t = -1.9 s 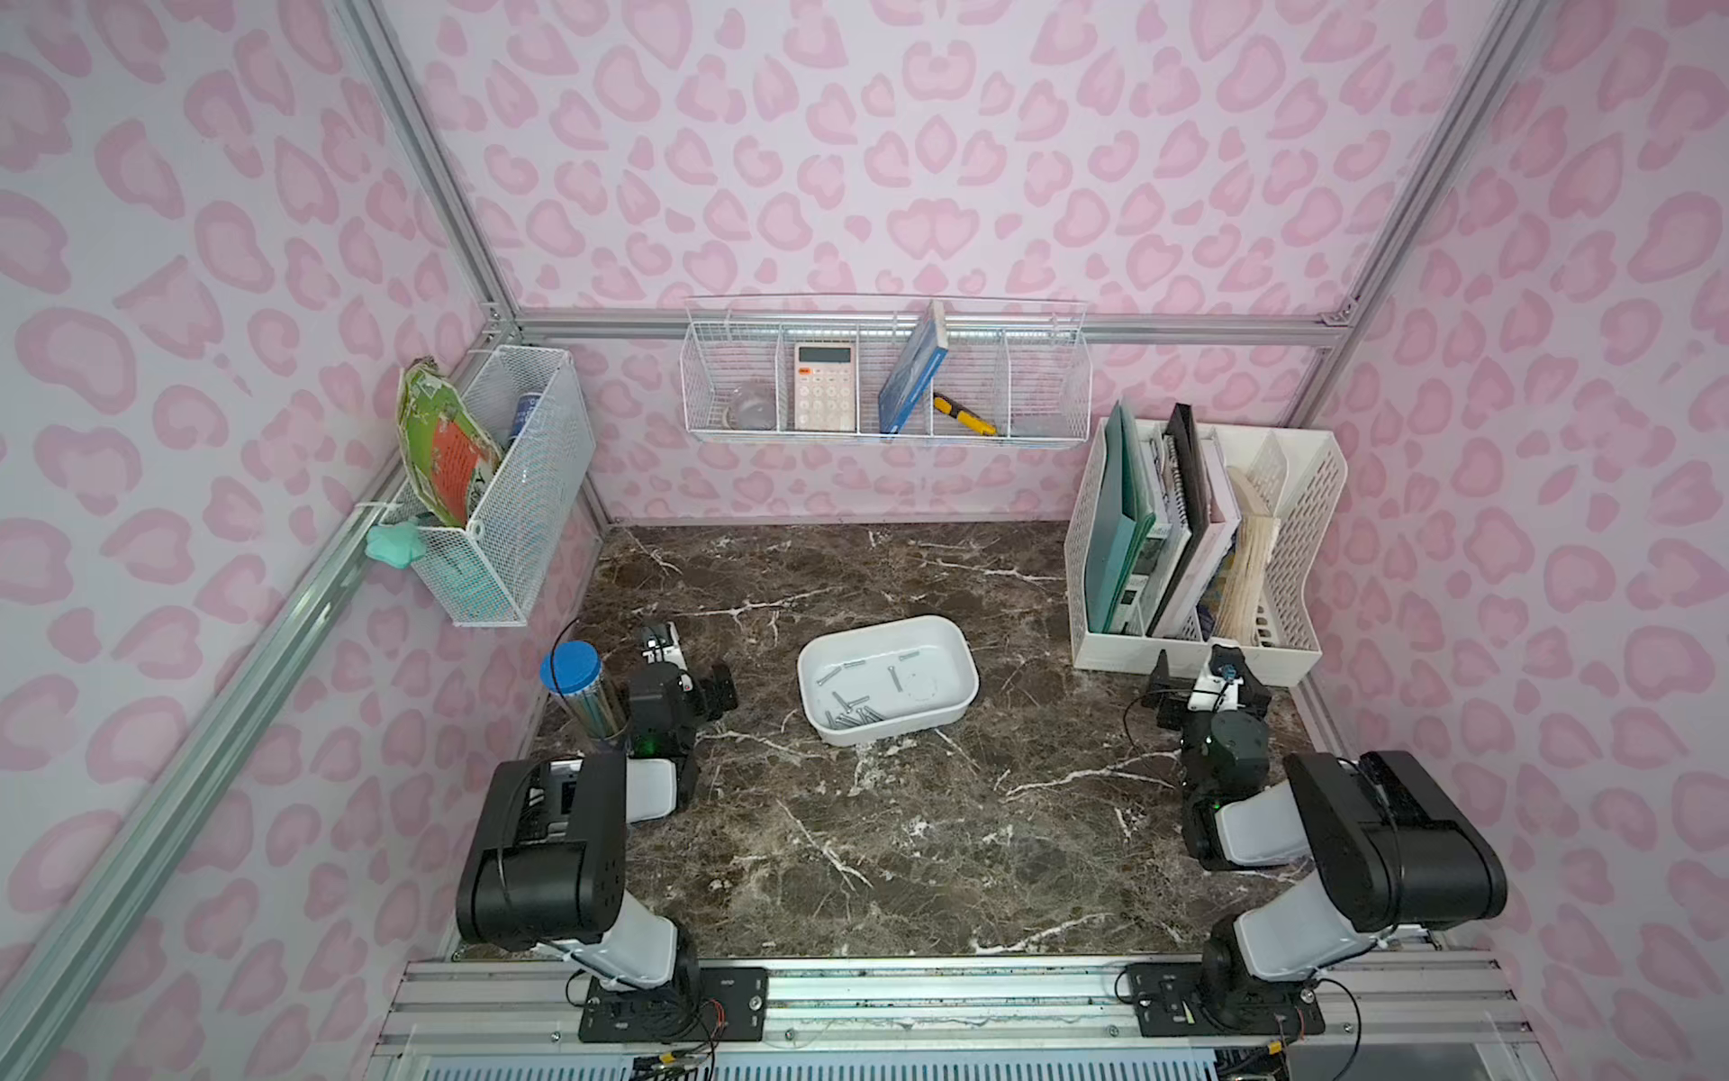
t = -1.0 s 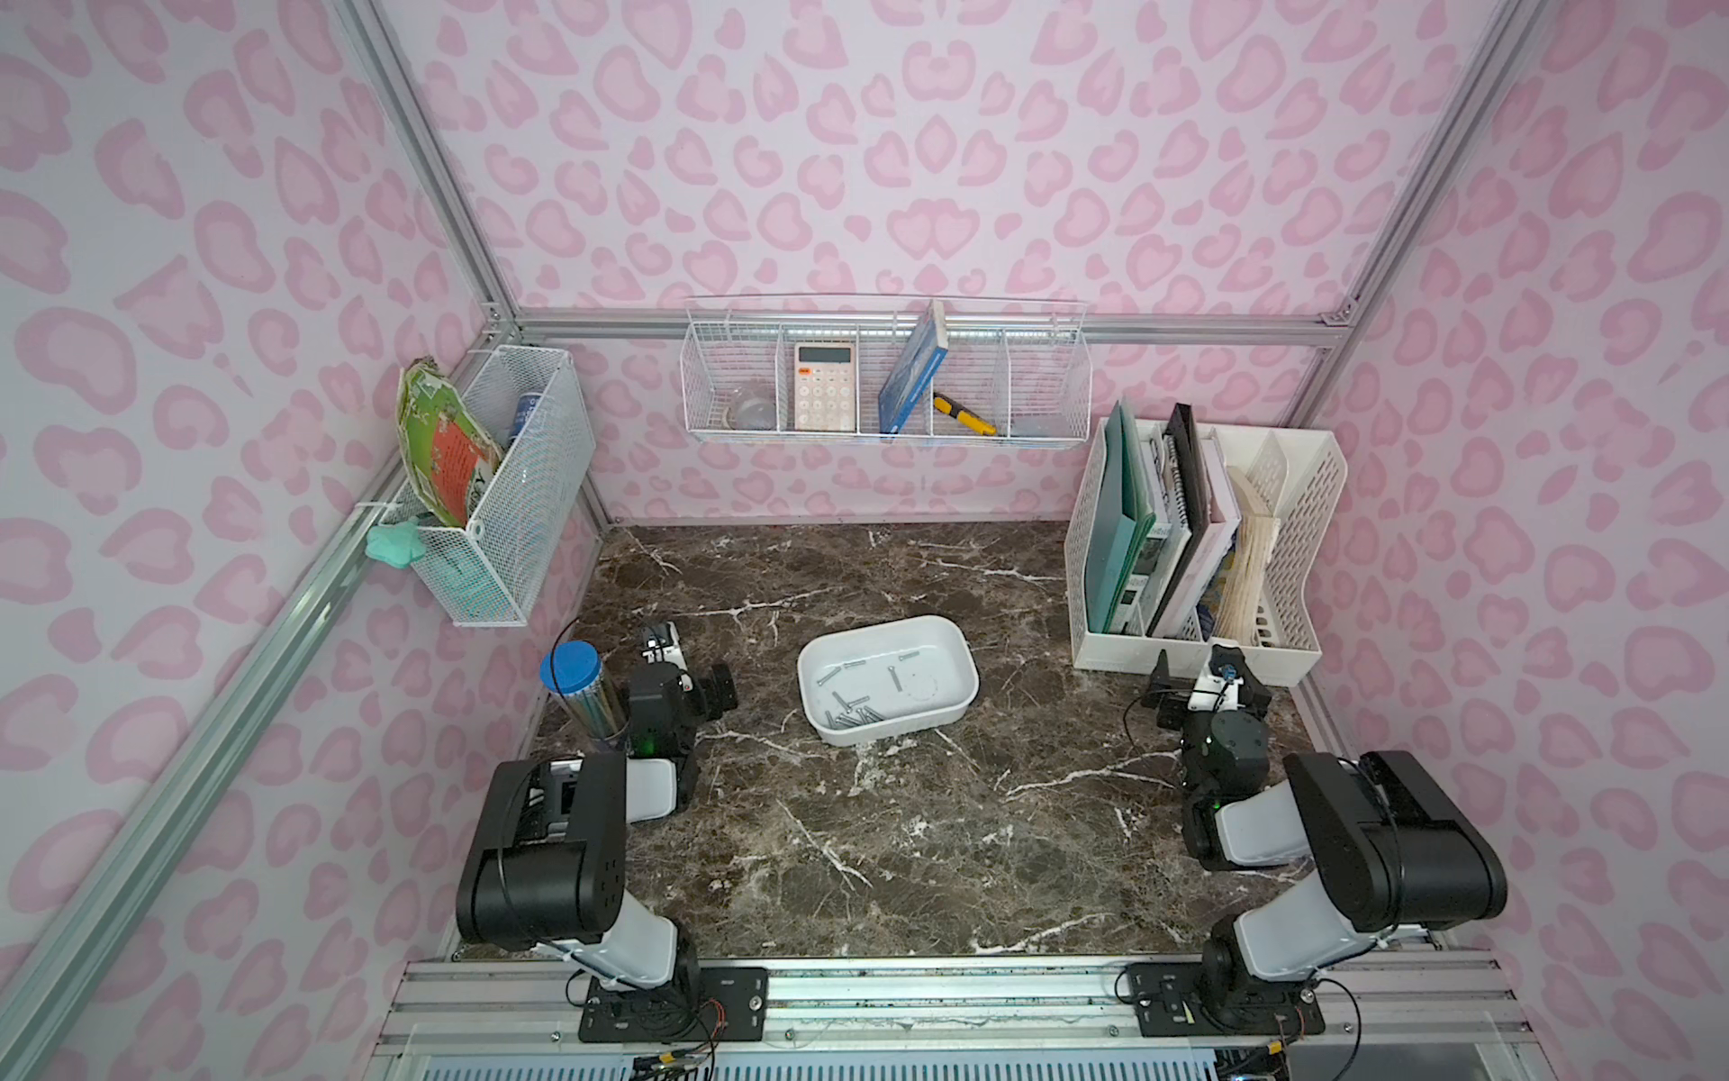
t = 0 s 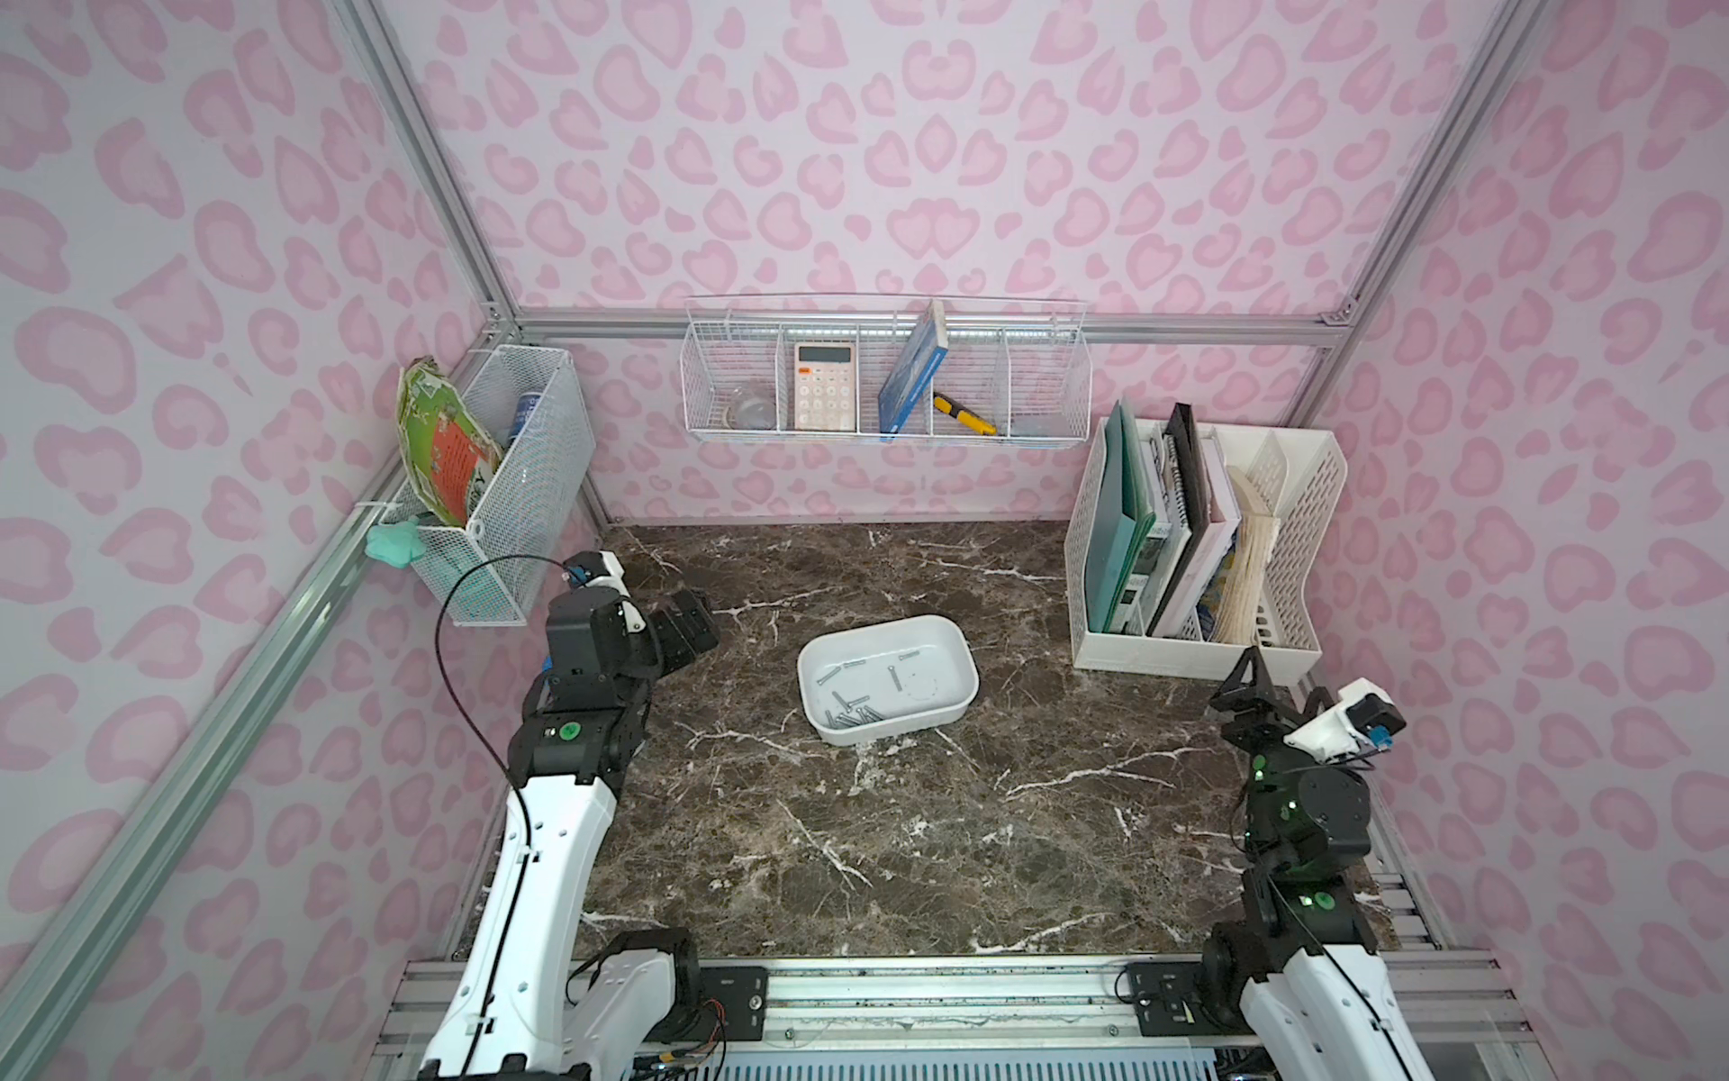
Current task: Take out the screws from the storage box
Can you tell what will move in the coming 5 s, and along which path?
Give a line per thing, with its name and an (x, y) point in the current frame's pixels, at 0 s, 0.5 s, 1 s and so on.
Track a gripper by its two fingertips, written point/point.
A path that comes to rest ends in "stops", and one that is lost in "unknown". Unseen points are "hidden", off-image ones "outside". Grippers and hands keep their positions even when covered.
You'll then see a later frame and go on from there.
left gripper: (667, 595)/(702, 592) (756, 605)/(789, 617) (775, 616)/(801, 634) (782, 623)/(805, 649) (786, 626)/(809, 656) (790, 629)/(814, 659) (794, 632)/(820, 661) (809, 640)/(830, 675) stops
right gripper: (1251, 649)/(1321, 686) (1137, 623)/(1197, 636) (931, 644)/(966, 641) (882, 666)/(910, 658) (885, 681)/(906, 673) (888, 680)/(901, 676) (883, 668)/(894, 665) (899, 661)/(909, 659) (908, 664)/(918, 662) (898, 674)/(909, 671) (894, 671)/(905, 670)

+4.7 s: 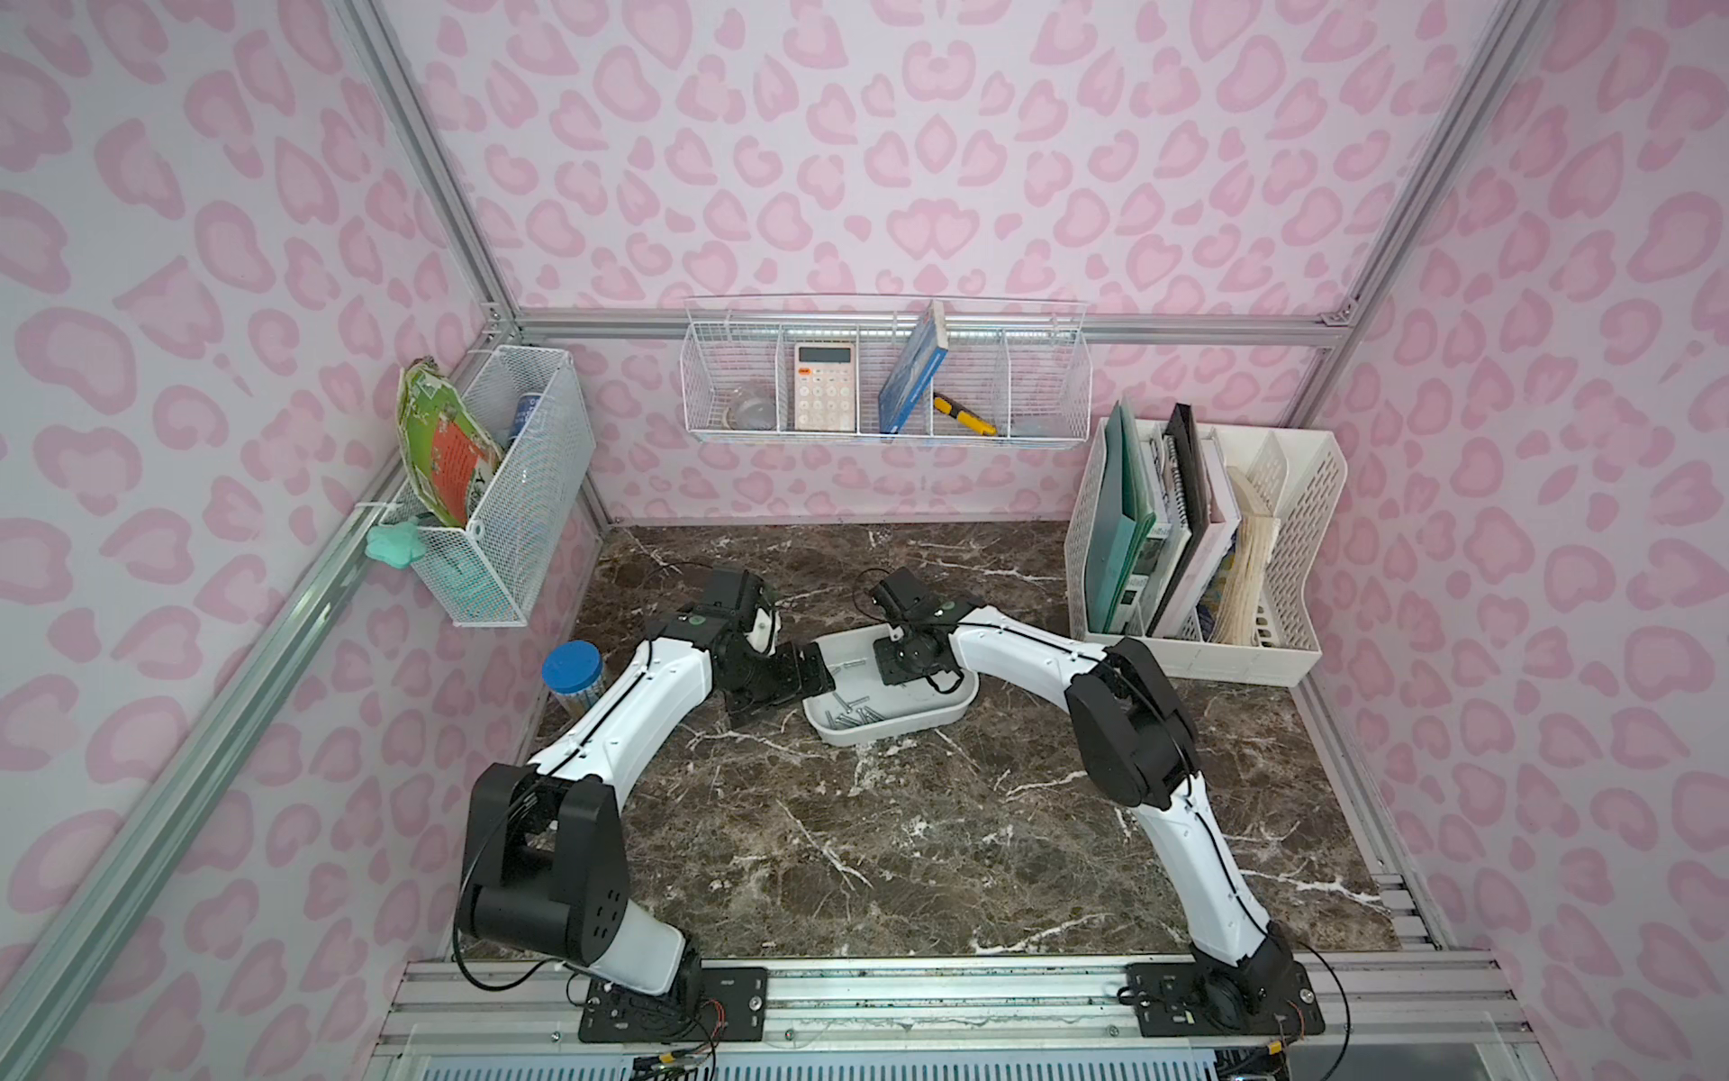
right gripper: (891, 678)/(902, 676) (895, 667)/(907, 665) (896, 658)/(910, 659) (894, 655)/(907, 658) (893, 661)/(906, 664) (897, 669)/(910, 671) (897, 673)/(908, 676) (894, 669)/(904, 671) (903, 663)/(914, 666) (941, 672)/(952, 675) (987, 699)/(996, 702)

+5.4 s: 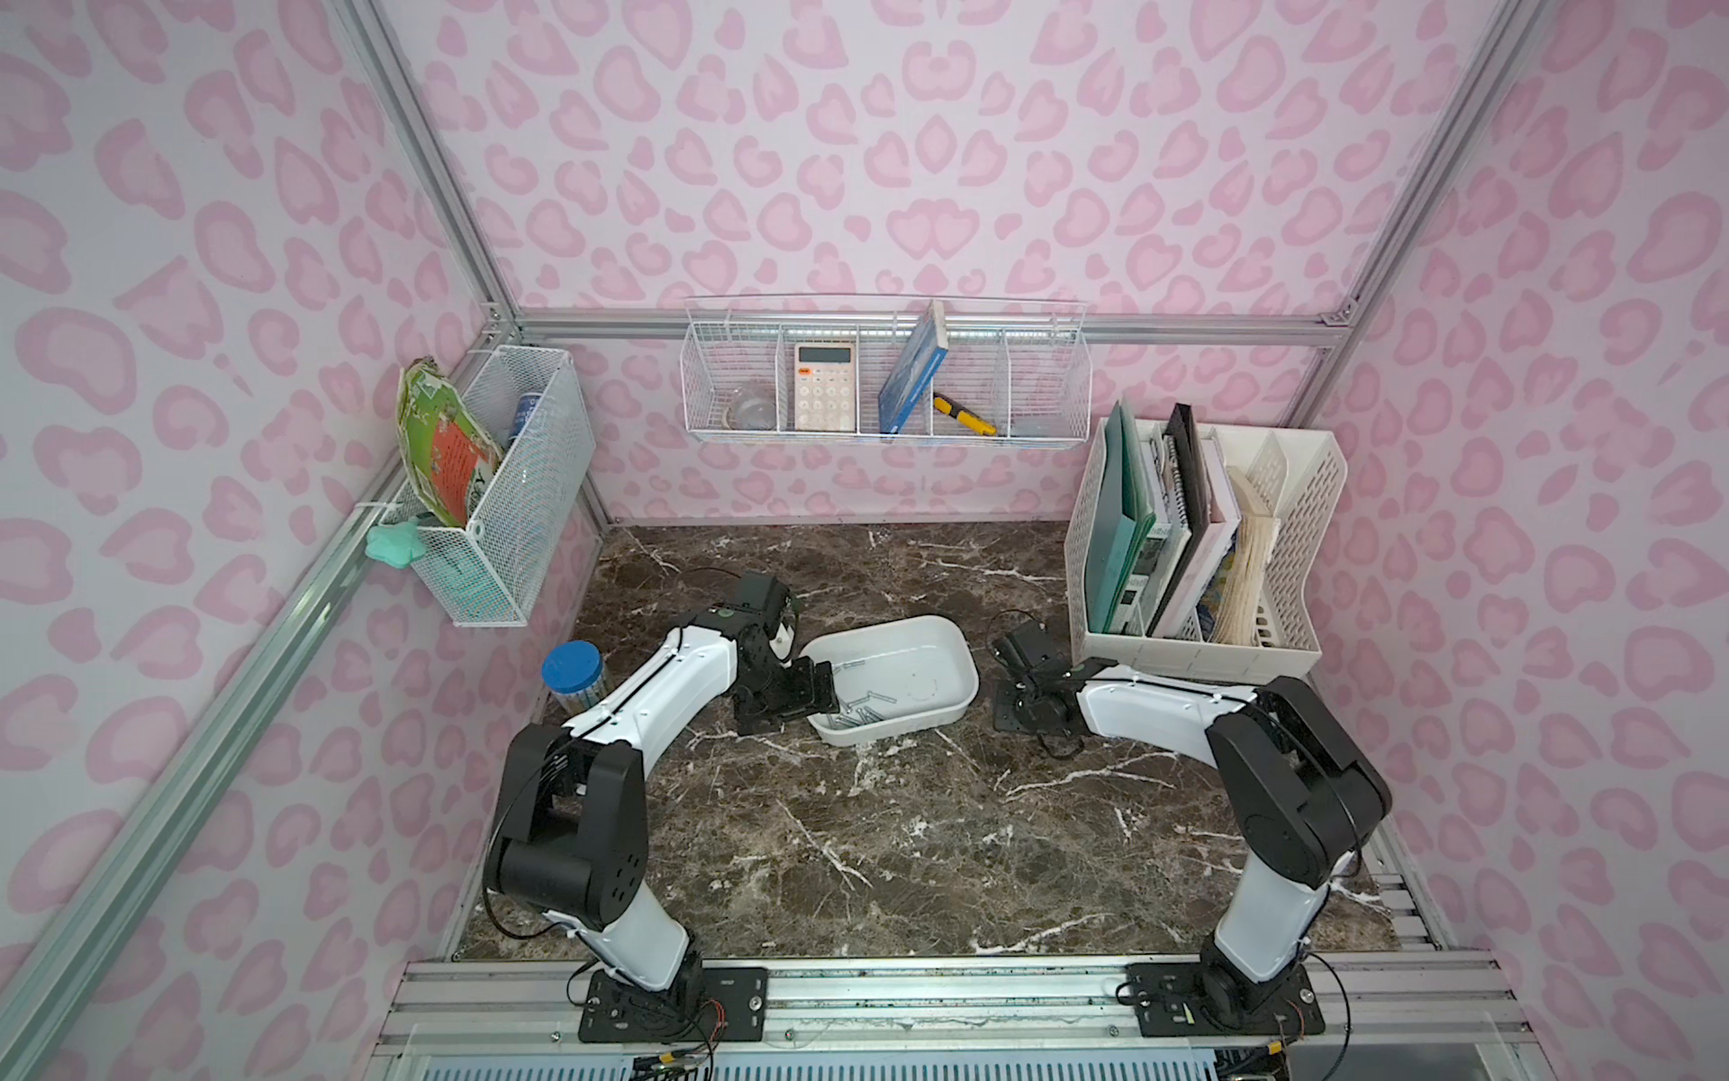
right gripper: (1008, 722)/(1019, 724) (1000, 708)/(1016, 713) (932, 659)/(951, 659) (878, 678)/(900, 673) (883, 708)/(902, 700) (886, 681)/(905, 676) (886, 674)/(905, 670) stops

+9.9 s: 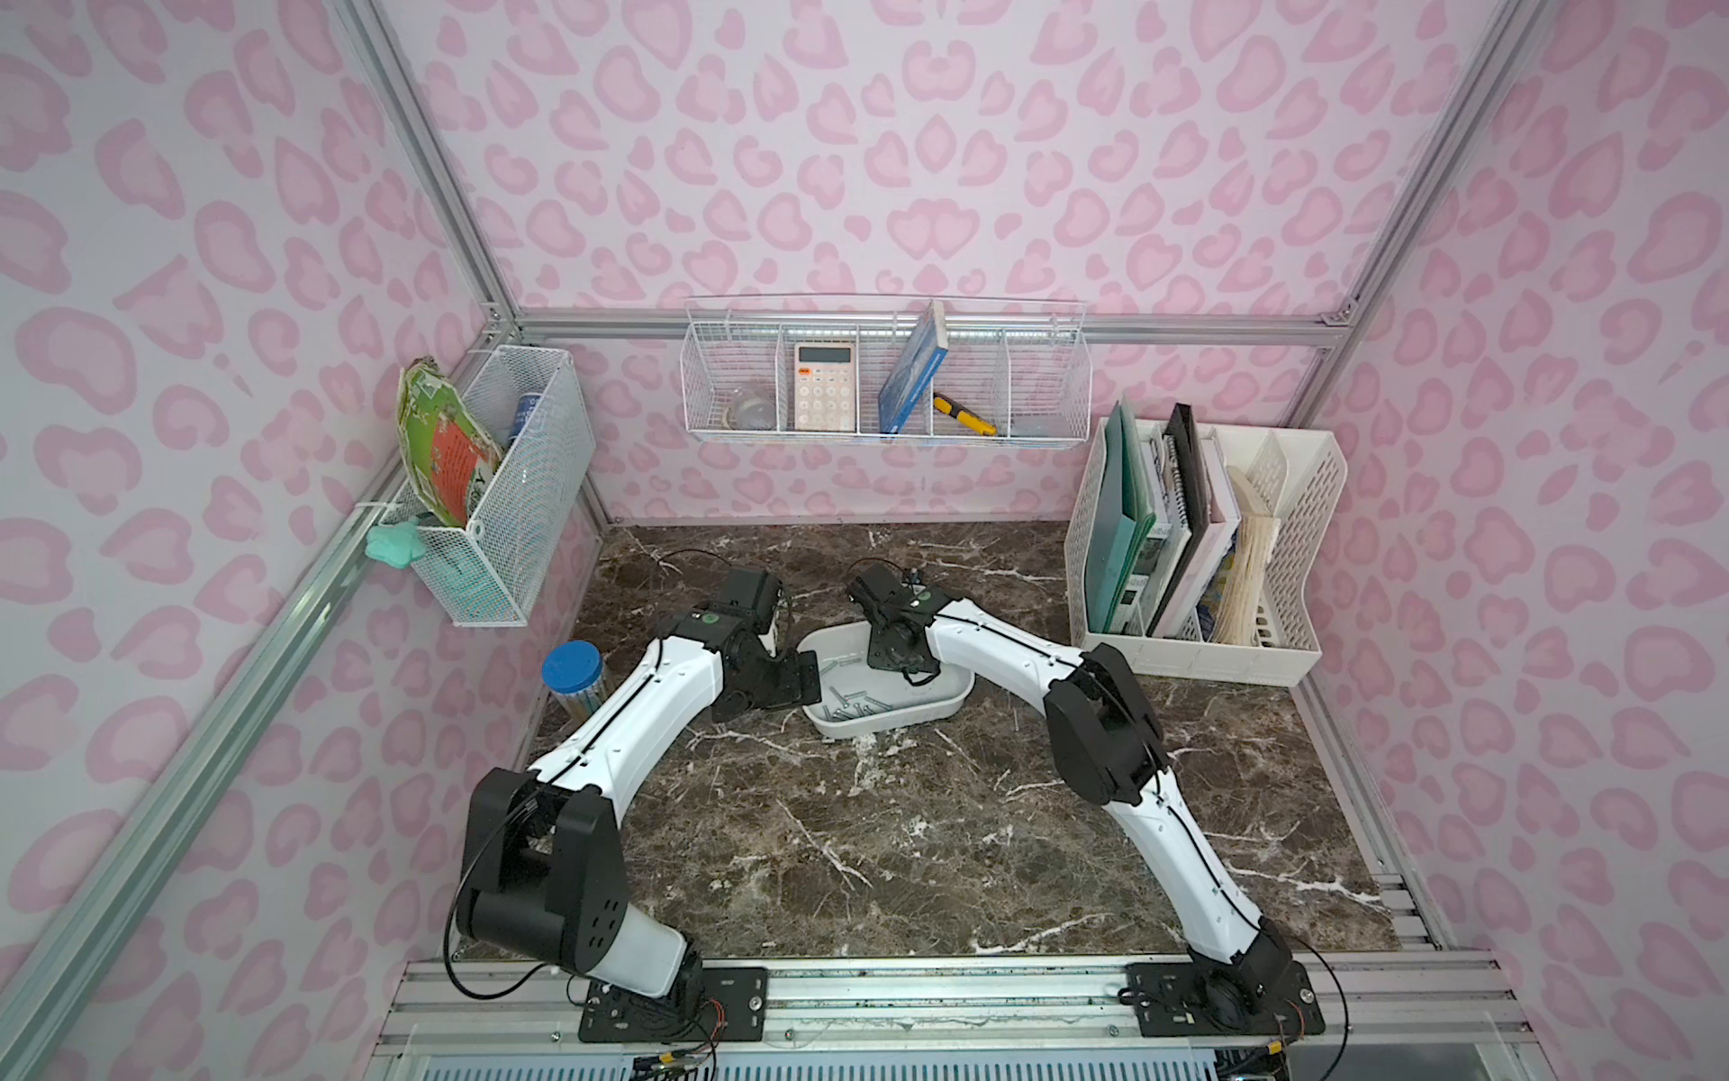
white plastic storage box: (883, 673) (883, 673) (883, 673) (883, 673) (883, 673) (883, 673) (883, 673) (883, 673) (881, 675) (843, 684) (840, 705)
left gripper: (816, 651)/(821, 697) (818, 655)/(823, 701) (823, 659)/(828, 705) (829, 665)/(832, 708) (831, 668)/(834, 711) (830, 670)/(833, 713) (824, 670)/(827, 711) (819, 678)/(824, 700) (808, 685)/(811, 698) (765, 692)/(770, 700) (762, 705)/(767, 713)
right gripper: (878, 662)/(889, 665) (884, 658)/(895, 661) (920, 666)/(931, 669) (978, 695)/(989, 697) (1003, 713)/(1014, 716) (1017, 724)/(1029, 727) (1010, 722)/(1027, 727) (1027, 713)/(1043, 719) (1056, 705)/(1070, 715) (1051, 670)/(1064, 700) (1029, 657)/(1035, 689)

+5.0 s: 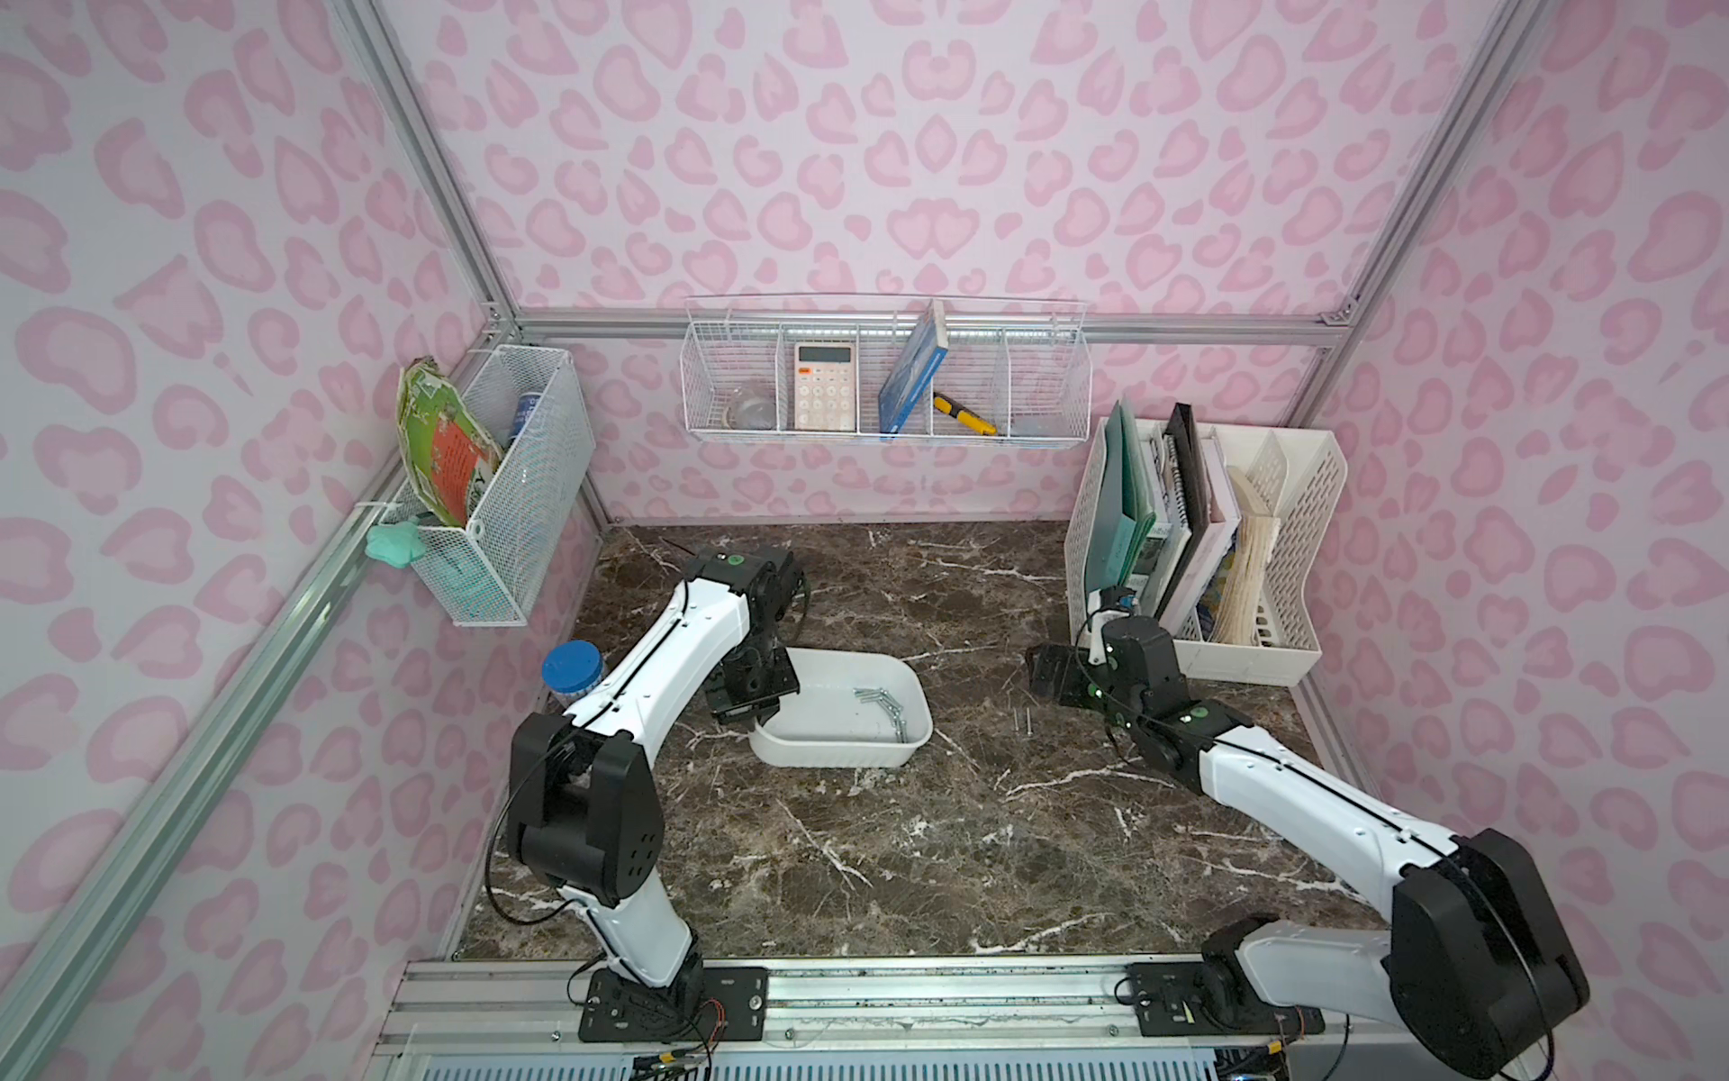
left gripper: (762, 705)/(767, 713) (786, 708)/(792, 716) (788, 696)/(795, 707) (793, 679)/(801, 705) (796, 673)/(807, 705) (799, 673)/(810, 705) (804, 675)/(815, 710) (808, 678)/(816, 713) stops
right gripper: (1029, 657)/(1035, 689) (978, 689)/(986, 722) (932, 683)/(944, 714) (898, 681)/(910, 705) (891, 681)/(904, 694) (894, 685)/(907, 694) (892, 686)/(906, 692) (895, 687)/(906, 690) (899, 689)/(910, 691) (902, 683)/(913, 685) (913, 679)/(924, 682)

